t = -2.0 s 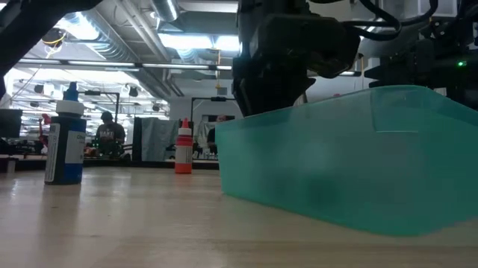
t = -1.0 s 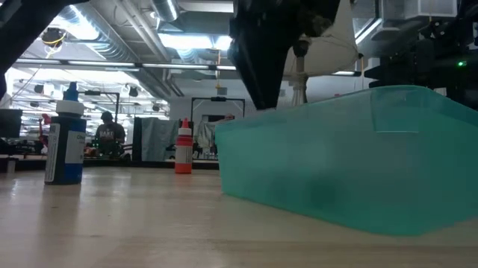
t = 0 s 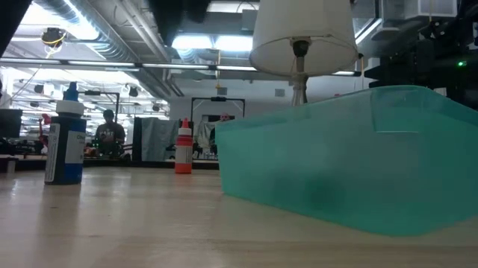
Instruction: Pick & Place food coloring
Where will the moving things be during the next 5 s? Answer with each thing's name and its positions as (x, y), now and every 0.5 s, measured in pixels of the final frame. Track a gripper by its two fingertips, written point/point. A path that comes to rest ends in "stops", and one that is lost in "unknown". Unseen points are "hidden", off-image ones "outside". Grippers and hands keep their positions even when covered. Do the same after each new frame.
small dark bottle with white label: hidden hidden hidden hidden hidden hidden hidden hidden hidden (102, 74) (209, 65)
robot's left gripper: (165, 47)/(189, 27) (46, 66)/(66, 63) (16, 78)/(46, 72) outside outside outside outside outside outside (105, 59)/(105, 55) (204, 61)/(208, 56)

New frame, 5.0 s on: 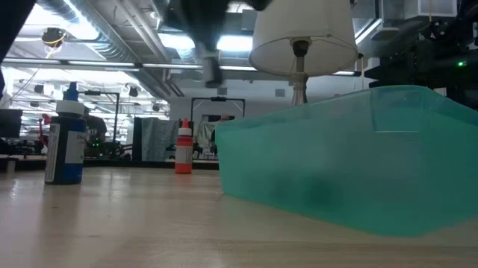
small dark bottle with white label: (209, 65) (250, 98) (258, 163) (261, 176) (261, 181) stops
robot's left gripper: (204, 61)/(208, 56) (242, 105)/(247, 103) (243, 152)/(248, 152) (243, 152)/(252, 151) (247, 122)/(257, 119) (243, 69)/(257, 51) (149, 65)/(142, 13) (10, 92)/outside outside outside outside

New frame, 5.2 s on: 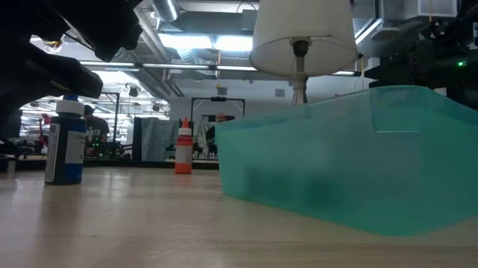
small dark bottle with white label: hidden hidden (134, 70) (235, 69) (259, 107) (259, 140) (267, 170) (272, 183) (276, 191) stops
robot's left gripper: outside outside (143, 65)/(141, 58) (241, 72)/(247, 66) (246, 120)/(253, 118) (248, 131)/(254, 131) (240, 153)/(245, 154) (239, 159)/(245, 160) (240, 156)/(250, 156) (246, 99)/(260, 91) (231, 104)/(240, 103)

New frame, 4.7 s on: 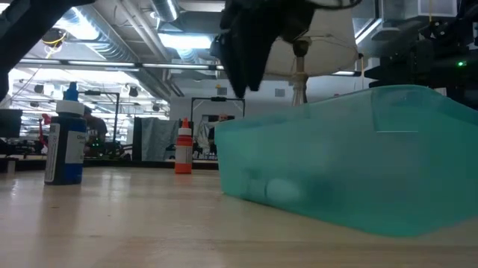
red food coloring bottle: (184, 149) (184, 149) (184, 149) (184, 149) (184, 149) (184, 149) (184, 149) (183, 124) (164, 88) (210, 76) (274, 71)
robot's left gripper: (239, 99)/(251, 93) (218, 110)/(223, 110) (176, 105)/(182, 106) (165, 101)/(177, 103) (180, 120)/(193, 121) (183, 135)/(196, 137) (182, 136)/(188, 136) (181, 115)/(186, 115) (164, 71)/(166, 67) (201, 50)/(203, 43) (266, 61)/(273, 53)

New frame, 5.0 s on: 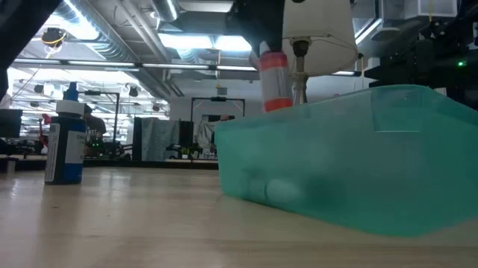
red food coloring bottle: (274, 71) (276, 96) (278, 120) (279, 140) stops
blue food coloring bottle: (66, 139) (66, 139) (66, 139) (66, 139) (66, 139) (66, 139) (66, 139) (66, 139) (69, 136) (73, 131) (114, 93)
robot's left gripper: (266, 61)/(273, 53) (263, 85)/(270, 79) (268, 115)/(275, 113) (265, 111)/(276, 105) (247, 98)/(259, 91) (187, 94)/(195, 82) (120, 102)/(124, 97) (75, 112)/(72, 109) (77, 118)/(72, 115) (73, 117)/(70, 115) (117, 75)/(116, 71)

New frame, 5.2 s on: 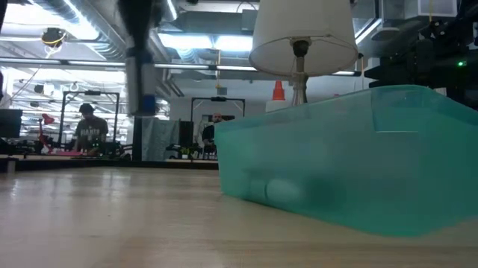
small dark bottle with white label: (276, 191) (276, 191) (272, 190) (263, 189) (240, 186) (236, 185) stops
red food coloring bottle: (279, 140) (279, 140) (278, 140) (275, 140) (264, 140) stops
blue food coloring bottle: (140, 69) (211, 49) (232, 71) (227, 106) (219, 134) (228, 138) stops
translucent teal plastic bin: (357, 159) (357, 159) (355, 159) (351, 159) (341, 159) stops
robot's left gripper: (141, 58)/(141, 52) (206, 36)/(208, 26) (228, 58)/(232, 49) (224, 85)/(228, 79) (216, 111)/(218, 109) (222, 104)/(227, 98) (214, 74)/(227, 61) (140, 69)/(154, 57) (22, 77)/(29, 70) outside outside

